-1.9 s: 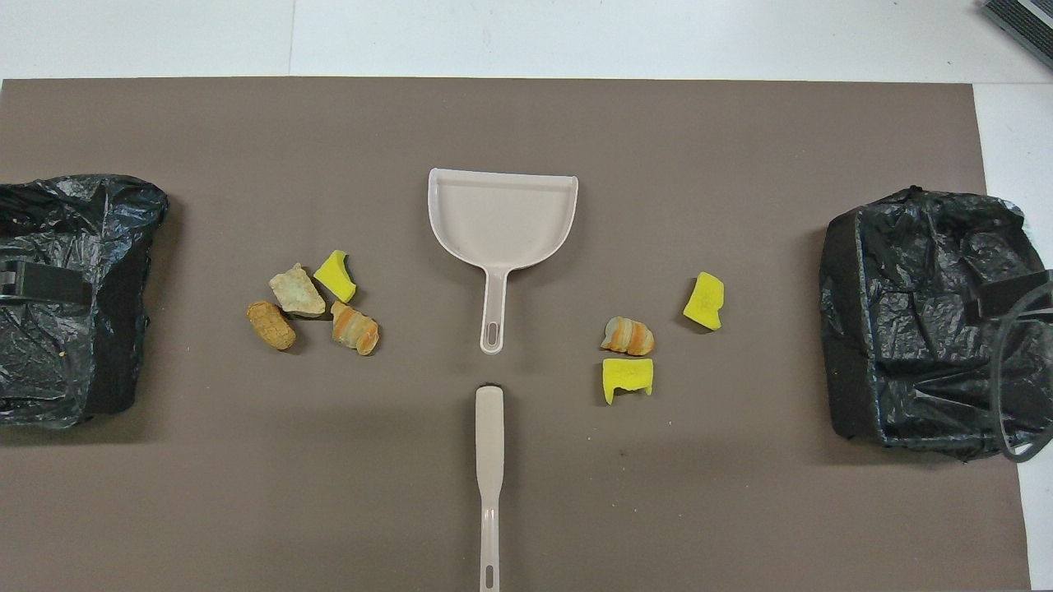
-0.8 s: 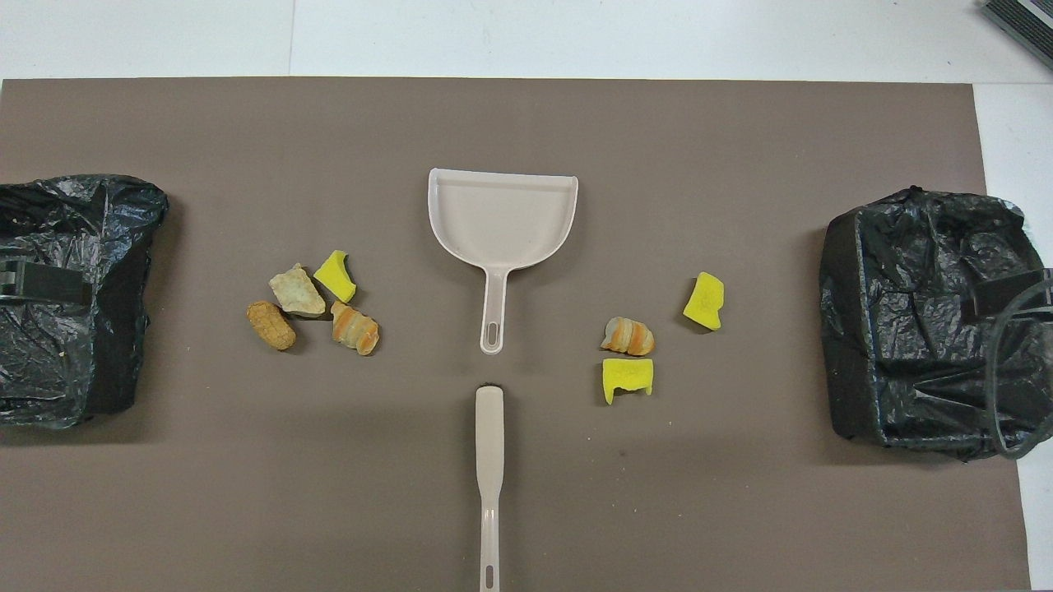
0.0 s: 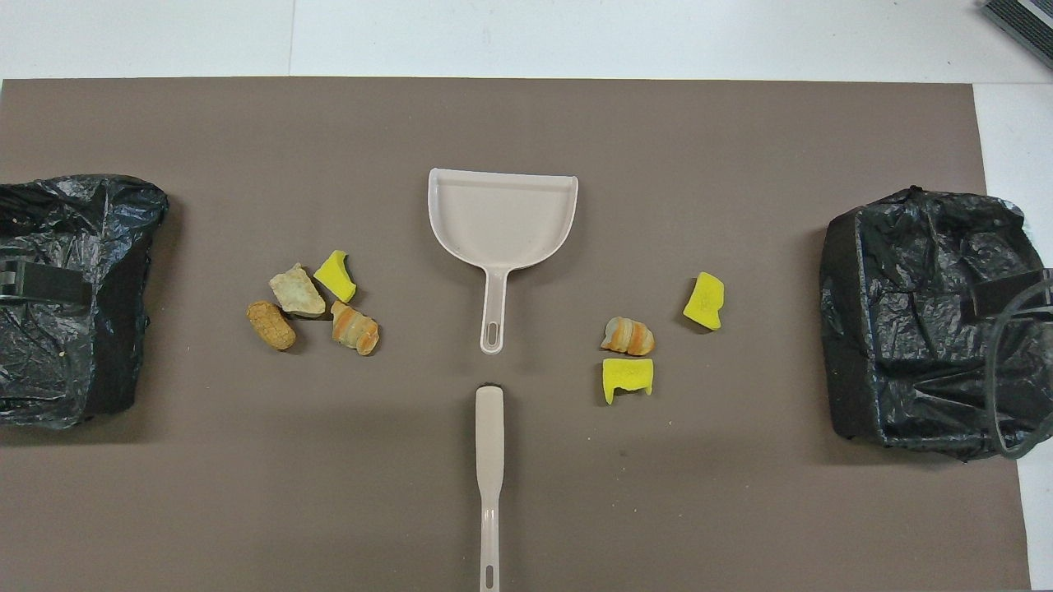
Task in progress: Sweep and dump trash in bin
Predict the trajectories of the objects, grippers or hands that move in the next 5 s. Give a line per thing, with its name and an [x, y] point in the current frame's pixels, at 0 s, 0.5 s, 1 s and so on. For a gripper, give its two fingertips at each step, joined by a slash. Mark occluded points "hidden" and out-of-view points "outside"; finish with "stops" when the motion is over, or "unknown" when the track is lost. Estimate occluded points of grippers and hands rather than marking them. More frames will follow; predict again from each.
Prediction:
robot's left gripper: [78, 292]/outside [78, 292]/outside [78, 292]/outside [78, 292]/outside [78, 292]/outside [82, 299]/outside [189, 366]/[100, 357] [358, 418]/[276, 417] [471, 505]/[401, 499] [517, 537]/[452, 533] [518, 541]/[457, 536]
robot's right gripper: outside/[971, 311] outside/[970, 311] outside/[970, 311] outside/[965, 313] [1033, 312]/[939, 311] [1038, 334]/[941, 340] [899, 320]/[812, 334] [725, 298]/[651, 302] [603, 283]/[537, 273] [542, 298]/[482, 284] [528, 307]/[477, 297]

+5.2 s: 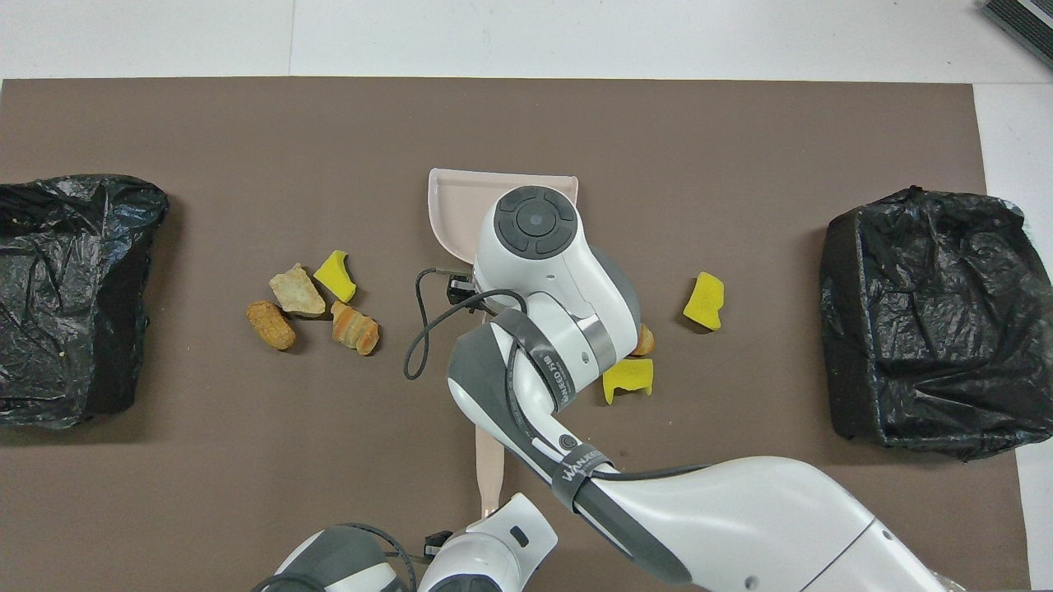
beige dustpan: [502, 235] [515, 233] [541, 201] [561, 224] [551, 286] [561, 331] [549, 343] [536, 342] [522, 337] stops
beige hand brush: [489, 483] [480, 483] [423, 464] [310, 396] [190, 341] [218, 324] [293, 329] [365, 346] [433, 369] [393, 335] [351, 291]
brown nugget piece: [270, 324] [270, 324] [270, 324] [270, 324] [270, 324] [274, 325] [321, 341] hidden hidden hidden [362, 365]
pale bread chunk: [298, 291] [298, 291] [298, 291] [298, 291] [298, 291] [300, 291] [348, 290] [423, 303] [498, 325] [523, 332] [526, 331]
yellow scrap: [336, 275] [336, 275] [336, 275] [336, 275] [336, 275] [336, 275] [370, 266] [409, 259] [432, 258] stops
striped croissant piece: [354, 329] [354, 329] [354, 329] [354, 329] [354, 329] [354, 329] [372, 333] [413, 352] [462, 381] [474, 384] [479, 383]
robot's left gripper: [506, 539]/[469, 536] [485, 541]/[468, 540] [432, 512]/[413, 512] [325, 445]/[306, 447] [180, 390]/[161, 393] [227, 371]/[209, 371] [294, 374]/[277, 372] [375, 393]/[359, 389] [450, 424]/[434, 419] [366, 378]/[348, 373] [336, 335]/[320, 328]
robot's right gripper: [523, 314]/[476, 306] [517, 313]/[496, 310] [567, 281]/[544, 283] [640, 286]/[622, 299] [655, 301]/[647, 322] [657, 322]/[655, 344] [639, 328]/[639, 349] [622, 327]/[621, 349] stops

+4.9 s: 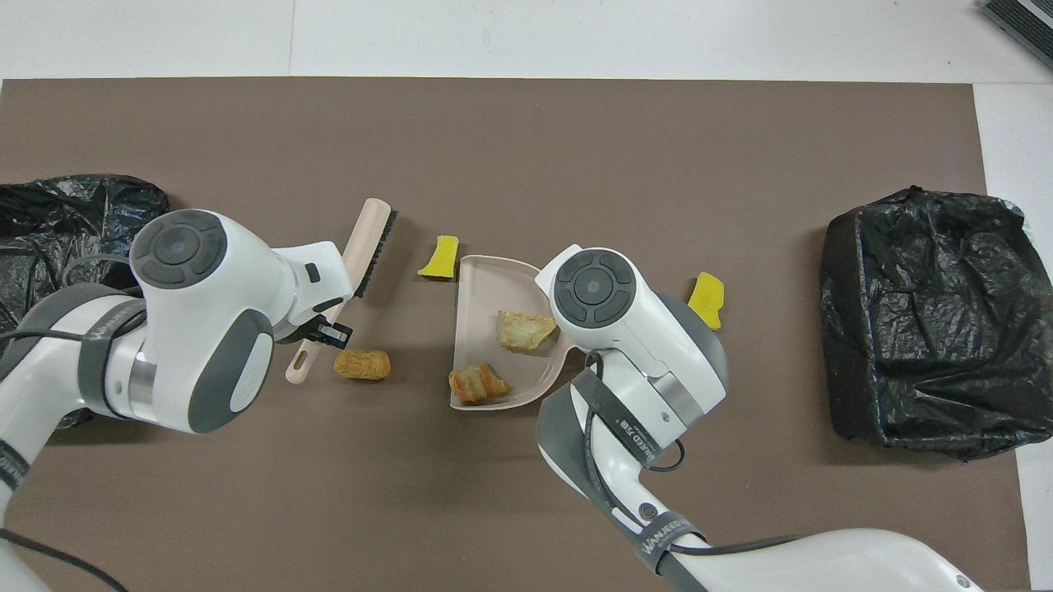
beige dustpan: [522, 335] [522, 335] [522, 336] [523, 338] [525, 340] [525, 340] [529, 337] [562, 312] [614, 293] [732, 262] [928, 254]
beige hand brush: [345, 286] [391, 331] [382, 392] [291, 419] [314, 430] [410, 422] [448, 406] [390, 381] [388, 406] [478, 432] [501, 445]
brown nugget piece: [362, 365] [362, 365] hidden [362, 365] [372, 365] [449, 362] [495, 350] [508, 326] [557, 311] [668, 282] [858, 267]
pale bread chunk: [526, 331] [527, 331] [531, 337] [531, 339] [531, 340] [532, 340] [538, 334] [568, 308] [624, 288] [739, 257] [935, 253]
yellow scrap: [439, 258] [454, 268] [507, 299] [507, 300] [508, 301] [508, 300] [510, 294] [537, 267] [588, 246] [701, 212] [903, 201]
striped croissant piece: [479, 383] [479, 383] [479, 384] [481, 387] [483, 389] [494, 390] [525, 380] [555, 357] [612, 344] [725, 317] [909, 313]
robot's left gripper: [328, 333]/[312, 326] [380, 375]/[366, 366] [358, 446]/[342, 436] [289, 466]/[268, 469] [334, 472]/[315, 478] [424, 468]/[406, 469] [461, 452]/[444, 450] [390, 425]/[372, 426] [402, 454]/[382, 456] [496, 479]/[478, 481] [520, 491]/[502, 493]
robot's right gripper: [615, 327]/[614, 348] [616, 327]/[615, 348] [617, 328]/[616, 349] [618, 330]/[618, 351] [619, 331]/[619, 351] [619, 330]/[619, 351] [619, 330]/[619, 350] [652, 299]/[652, 321] [722, 272]/[724, 295] [852, 242]/[855, 267] outside

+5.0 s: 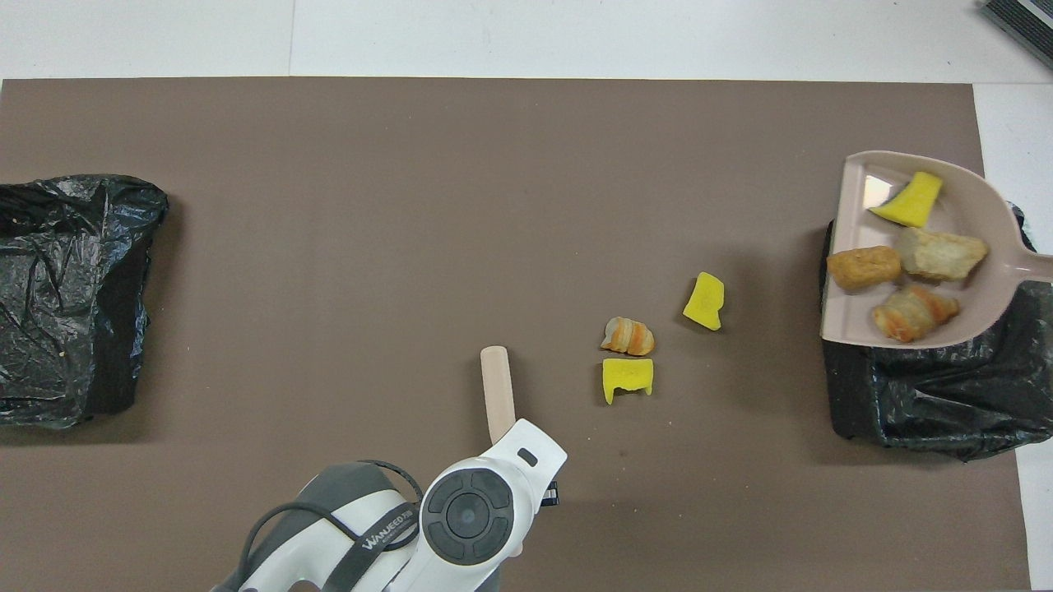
beige dustpan: [935, 253] [1034, 292] [1046, 332] [1048, 339] [1050, 337] hidden hidden [1005, 322] [955, 280] [833, 240] [680, 216]
brown nugget piece: [864, 266] [949, 303] [927, 340] [899, 391] stops
pale bread chunk: [941, 253] [1034, 292] [1048, 332] [934, 335] [931, 318] [931, 317] [931, 317] hidden hidden hidden [931, 317]
yellow scrap: [910, 201] [1017, 241] [1038, 289] [1022, 294] [1046, 299] [1012, 309] [978, 319] hidden [977, 319] hidden [977, 319]
striped croissant piece: [915, 312] [1014, 349] [1028, 388] [953, 380] [953, 394] [953, 395] [953, 395] hidden [953, 395] hidden [953, 395]
robot's left gripper: [520, 492]/[502, 494] [521, 489]/[491, 493] [493, 426]/[432, 444] [386, 375]/[320, 394] [270, 367]/[201, 379] [183, 345]/[110, 352] [124, 339]/[39, 348] [76, 342]/outside [61, 324]/outside [78, 301]/outside [75, 308]/outside
robot's right gripper: outside outside outside outside outside outside outside outside outside [906, 336]/[880, 344] [704, 298]/[680, 300]

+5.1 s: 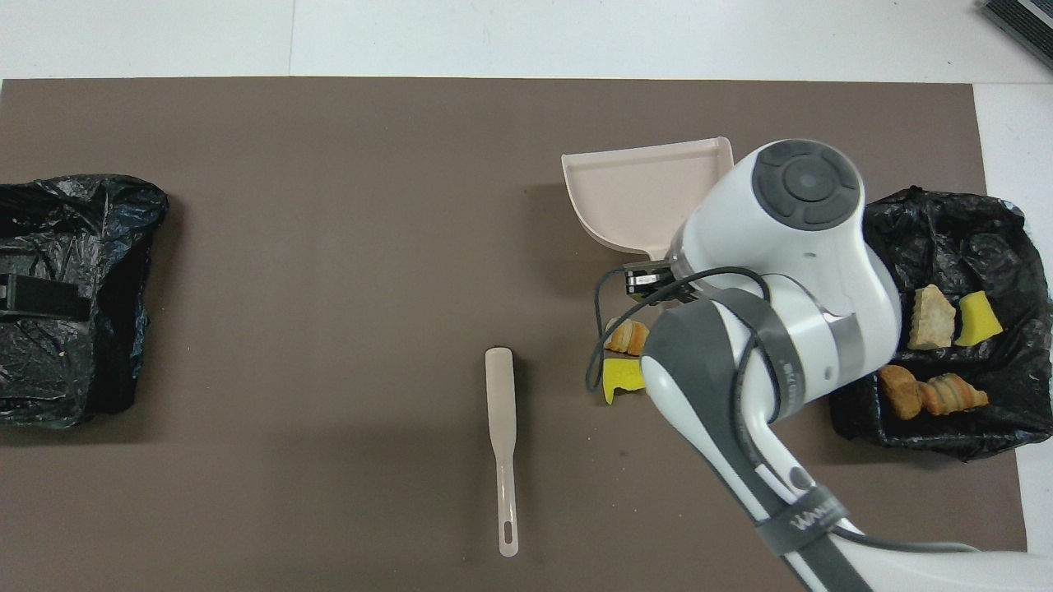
beige dustpan: [653, 212] [535, 210] [510, 213] stops
beige hand brush: [503, 447] [503, 447] [503, 447] [503, 447] [503, 447] [503, 447] [506, 447] [514, 444] [569, 428] [667, 387] [772, 331]
robot's left gripper: [76, 308]/outside [71, 308]/outside [71, 311]/outside [71, 312]/outside [71, 312]/outside [71, 312]/outside [71, 312]/outside [71, 312]/outside [76, 311]/outside [212, 247]/[125, 251] [387, 228]/[316, 236]
robot's right gripper: [680, 296]/[656, 297] [539, 286]/[518, 285] [518, 285]/[480, 281] [534, 318]/[472, 314] [541, 429]/[475, 425] [541, 492]/[477, 489] [530, 490]/[494, 488] [514, 484]/[497, 482] [565, 481]/[546, 478] [683, 425]/[663, 424] [789, 370]/[771, 371]

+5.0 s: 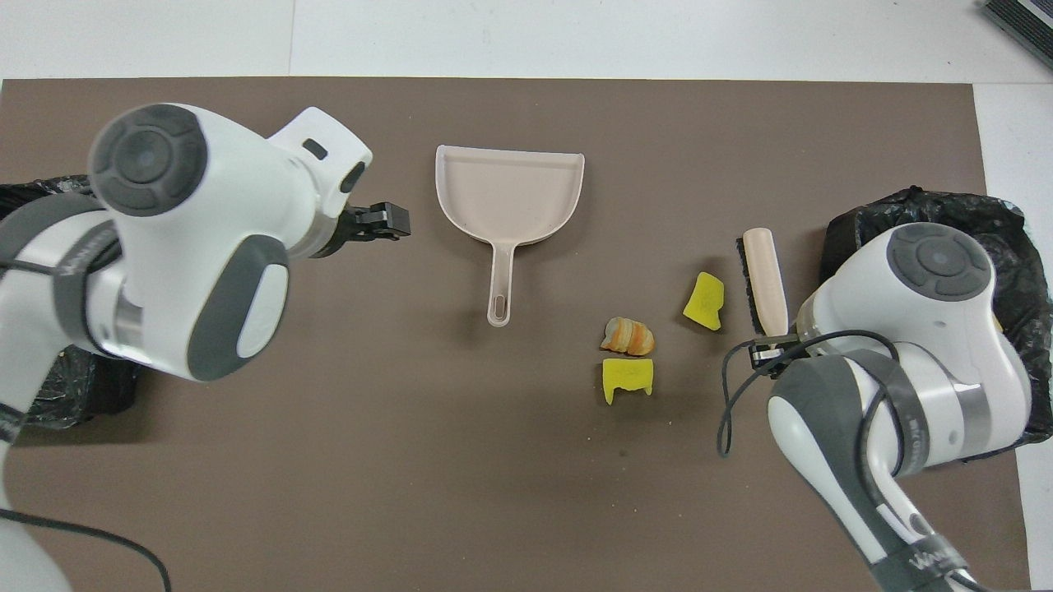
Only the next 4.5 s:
beige dustpan: [508, 212] [508, 212] [508, 212] [498, 197] [477, 178] [439, 216] [446, 294] [468, 332] [477, 334] [477, 334]
beige hand brush: [775, 329] [773, 340] [764, 346] [763, 348] [759, 355] [736, 389] [696, 406] [656, 398] [576, 376] [527, 373]
striped croissant piece: [627, 335] [627, 335] [627, 335] [627, 335] [627, 335] [627, 335] [618, 333] [596, 321] [537, 285] [496, 283]
yellow scrap: [704, 301] [704, 301] [704, 301] [704, 301] [702, 304] [688, 324] [662, 339] [633, 332] [561, 310] [505, 318]
notched yellow scrap: [627, 378] [627, 378] [627, 378] [627, 378] [627, 378] [627, 378] [617, 383] [608, 381] [520, 371] [482, 367]
robot's left gripper: [393, 229]/[322, 237] [500, 248]/[437, 253] [529, 276]/[470, 273] [504, 283]/[484, 281] [429, 257]/[410, 247] [340, 292]/[331, 274] [337, 350]/[333, 330] [371, 359]/[367, 339] [385, 366]/[382, 346] [386, 368]/[382, 348]
robot's right gripper: [792, 369]/[773, 370] [790, 379]/[772, 382] [785, 382]/[768, 385] [784, 382]/[767, 385] [782, 391]/[765, 393] [740, 438]/[723, 439] [699, 458]/[682, 457] [668, 444]/[651, 440] [578, 419]/[562, 415] [528, 416]/[511, 414]

